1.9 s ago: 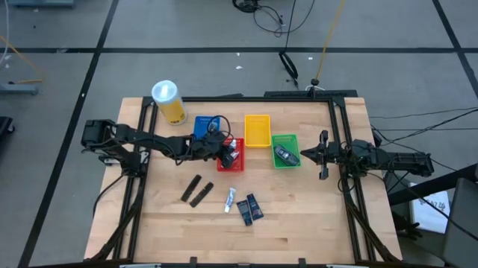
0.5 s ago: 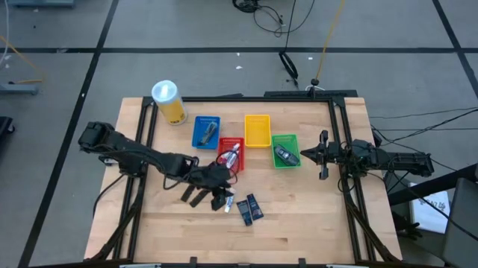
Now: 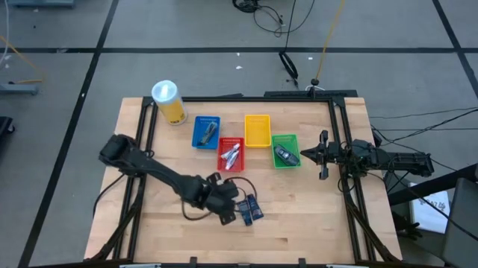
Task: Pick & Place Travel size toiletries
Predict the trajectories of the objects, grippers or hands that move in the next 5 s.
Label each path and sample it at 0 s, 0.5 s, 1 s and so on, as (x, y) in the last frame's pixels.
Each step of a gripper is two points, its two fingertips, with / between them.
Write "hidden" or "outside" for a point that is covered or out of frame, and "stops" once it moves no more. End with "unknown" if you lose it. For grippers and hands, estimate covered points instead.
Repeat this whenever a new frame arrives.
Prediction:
robot's left gripper: (233, 194)/(235, 199) (231, 193)/(237, 201) (228, 197)/(235, 205) (213, 194)/(220, 202) (217, 191)/(223, 200) (225, 191)/(230, 200) (226, 192)/(229, 202) (225, 196)/(227, 202) (226, 198)/(227, 199) stops

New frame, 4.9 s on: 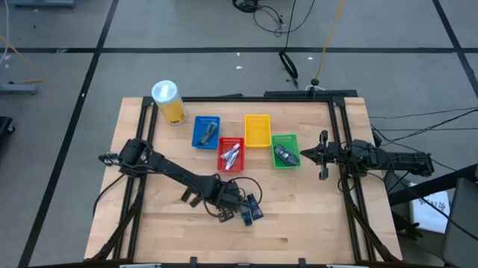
small white toothpaste tube: hidden hidden hidden (213, 185) (209, 180) (219, 168) (228, 157) (234, 150) (235, 152) (237, 155) (239, 158)
robot's left gripper: (226, 198)/(226, 198) (225, 195)/(225, 196) (224, 185)/(224, 186) (217, 187)/(218, 189) (212, 173)/(212, 174) (216, 144)/(217, 144) (234, 143)/(234, 144) (236, 149)/(237, 149) (237, 150)/(238, 150) (235, 148)/(240, 154) (234, 153)/(237, 162)

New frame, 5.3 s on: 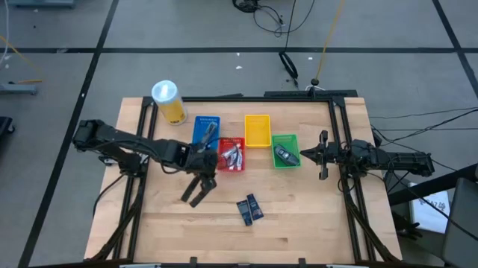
robot's left gripper: (213, 164)/(216, 173) (215, 187)/(216, 198) (240, 196)/(239, 206) (253, 206)/(247, 215) (250, 210)/(244, 217) (238, 205)/(233, 211) (254, 218)/(251, 220) (246, 216)/(246, 216) (250, 206)/(250, 206) (239, 200)/(239, 200) (236, 199)/(236, 199)
robot's right gripper: (300, 152)/(300, 152) (301, 152)/(301, 152) (302, 150)/(302, 150) (302, 149)/(302, 149) (302, 149)/(302, 149) (302, 149)/(302, 149) (302, 149)/(302, 149) (305, 144)/(305, 144) (290, 159)/(290, 159) (259, 201)/(259, 201) (246, 217)/(246, 217)

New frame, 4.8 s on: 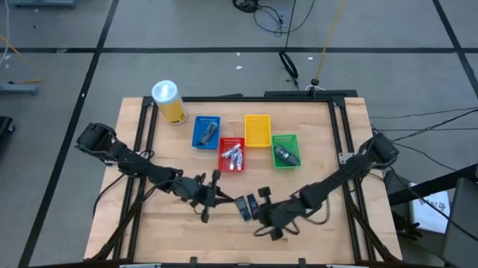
dark navy toiletry tube: (255, 207) (255, 207) (255, 207) (263, 208) (267, 208) (266, 208) (266, 208) (263, 203) (261, 198) (258, 177) (254, 135)
robot's left gripper: (235, 200)/(235, 200) (235, 199)/(235, 199) (236, 198)/(236, 198) (236, 196)/(236, 197) (236, 192)/(236, 193) (237, 192)/(236, 193) (237, 190)/(237, 191) (238, 185)/(238, 186) stops
robot's right gripper: (251, 217)/(251, 217) (249, 205)/(249, 205) (246, 207)/(246, 207) (255, 204)/(255, 204) (270, 211)/(266, 198) (274, 209)/(267, 198) (274, 208)/(268, 199) (267, 207)/(263, 199) (263, 201)/(262, 198) (256, 180)/(255, 176) (253, 136)/(255, 133)

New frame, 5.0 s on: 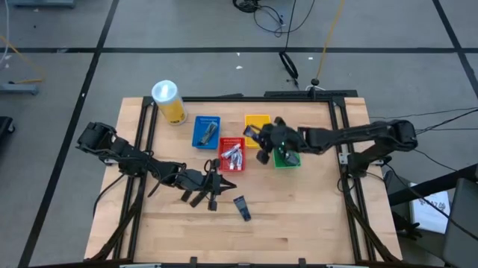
dark navy toiletry tube: (254, 136) (256, 126) (258, 126) (259, 126) (259, 129) (258, 136) stops
robot's left gripper: (238, 186)/(238, 186) (238, 187)/(238, 187) (238, 187)/(238, 187) (238, 187)/(238, 187) (238, 187)/(238, 187) (238, 186)/(238, 188) (240, 187)/(239, 193) (251, 205)/(242, 217) (250, 210)/(239, 218) (252, 205)/(243, 213) (253, 204)/(244, 212)
robot's right gripper: (253, 138)/(254, 135) (254, 128)/(256, 126) (256, 126)/(258, 124) (258, 129)/(259, 127) (256, 128)/(258, 126) (251, 128)/(255, 121) (248, 151)/(249, 139) (259, 177)/(256, 162) (269, 177)/(266, 161) (287, 163)/(288, 150) (294, 164)/(294, 152)

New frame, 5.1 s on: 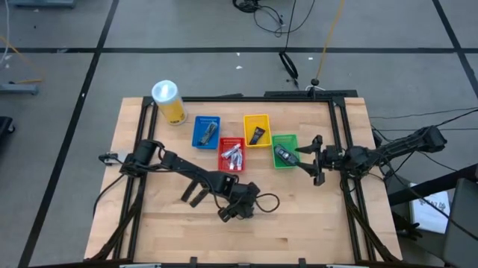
dark navy toiletry tube: (245, 208) (246, 208) (248, 200) (248, 175) (252, 157) (256, 145) (258, 139) (260, 133) stops
robot's left gripper: (251, 206)/(242, 214) (246, 209)/(241, 215) (246, 207)/(245, 208) (253, 175)/(252, 176) (259, 159)/(259, 160) (260, 125)/(260, 126) (261, 122)/(262, 122) (261, 121)/(262, 122) (260, 118)/(266, 126) (230, 134)/(234, 145) (192, 168)/(200, 176)

